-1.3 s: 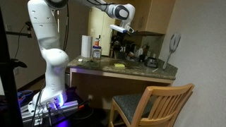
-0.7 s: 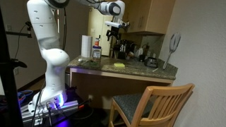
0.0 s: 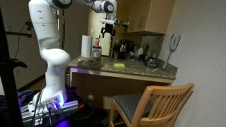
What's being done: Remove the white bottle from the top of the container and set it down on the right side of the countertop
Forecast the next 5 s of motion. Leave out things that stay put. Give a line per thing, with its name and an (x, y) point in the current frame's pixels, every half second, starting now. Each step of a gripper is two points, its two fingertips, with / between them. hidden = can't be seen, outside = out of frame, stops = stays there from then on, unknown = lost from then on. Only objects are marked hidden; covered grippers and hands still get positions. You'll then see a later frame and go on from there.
gripper: (111, 40)/(104, 38) (101, 39)/(94, 37) (102, 38)/(94, 37) (100, 39)/(94, 38) (100, 40)/(94, 39) (100, 40)/(94, 39) (100, 40)/(94, 39) (100, 40)/(94, 38) (99, 40)/(95, 39) (99, 40)/(96, 39) (102, 40)/(99, 40)

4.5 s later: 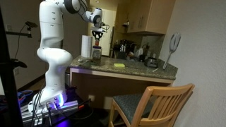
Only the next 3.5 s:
white bottle with orange label: (97, 42) (100, 42) (110, 46) (111, 51) (109, 56) (110, 59) stops
gripper: (99, 40)/(96, 39) (101, 40)/(98, 40) (115, 41)/(112, 41) (112, 51)/(110, 50) (110, 54)/(108, 53) (111, 56)/(109, 56) (111, 56)/(109, 56) (113, 52)/(108, 51)

